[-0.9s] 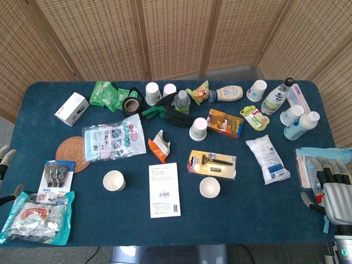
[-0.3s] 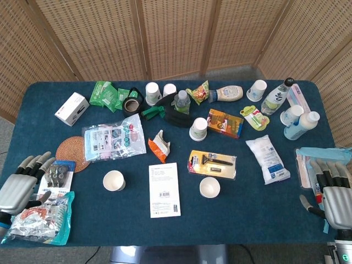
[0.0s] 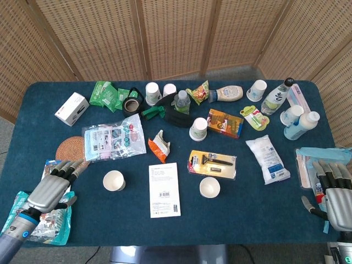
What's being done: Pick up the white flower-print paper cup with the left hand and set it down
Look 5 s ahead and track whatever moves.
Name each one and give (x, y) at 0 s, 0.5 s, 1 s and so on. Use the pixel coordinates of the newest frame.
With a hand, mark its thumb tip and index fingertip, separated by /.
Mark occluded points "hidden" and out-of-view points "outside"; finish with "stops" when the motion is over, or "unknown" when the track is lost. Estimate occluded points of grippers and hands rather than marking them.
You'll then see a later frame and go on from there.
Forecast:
white flower-print paper cup: (114, 181) (114, 181) (114, 181) (113, 181) (106, 175) hidden hidden (112, 167) stops
left robot hand: (75, 197)/(88, 164) (106, 192)/(118, 163) (117, 193)/(128, 172) (117, 192)/(126, 174) (109, 185)/(119, 169) (102, 179)/(114, 167) (108, 177)/(123, 164) (108, 176)/(124, 156) (93, 175)/(106, 148) (96, 175)/(109, 150) (99, 175)/(111, 151)
right robot hand: (303, 197)/(313, 162) (310, 199)/(323, 164) (315, 201)/(328, 166) (318, 202)/(333, 167) (320, 201)/(335, 167) (320, 202)/(337, 168) (322, 202)/(339, 169) (321, 202)/(338, 169) (317, 201)/(332, 168) (320, 203)/(336, 169) (323, 204)/(340, 171)

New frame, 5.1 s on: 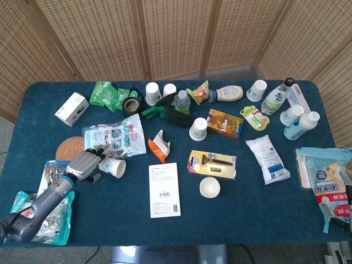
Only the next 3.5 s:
white flower-print paper cup: (112, 167) (111, 168) (107, 161) (105, 161) (105, 171) (107, 179) stops
left robot hand: (100, 175)/(112, 152) (102, 172)/(106, 155) (96, 164)/(106, 147) (97, 160)/(109, 142) (99, 167)/(115, 150) (103, 173)/(121, 161) (86, 170)/(99, 148) (48, 175)/(51, 143)
right robot hand: (323, 205)/(341, 172) (325, 205)/(343, 172) (325, 205)/(343, 172) (325, 205)/(343, 172) (325, 204)/(343, 172) (325, 204)/(343, 172) (322, 201)/(338, 166) (317, 194)/(330, 160)

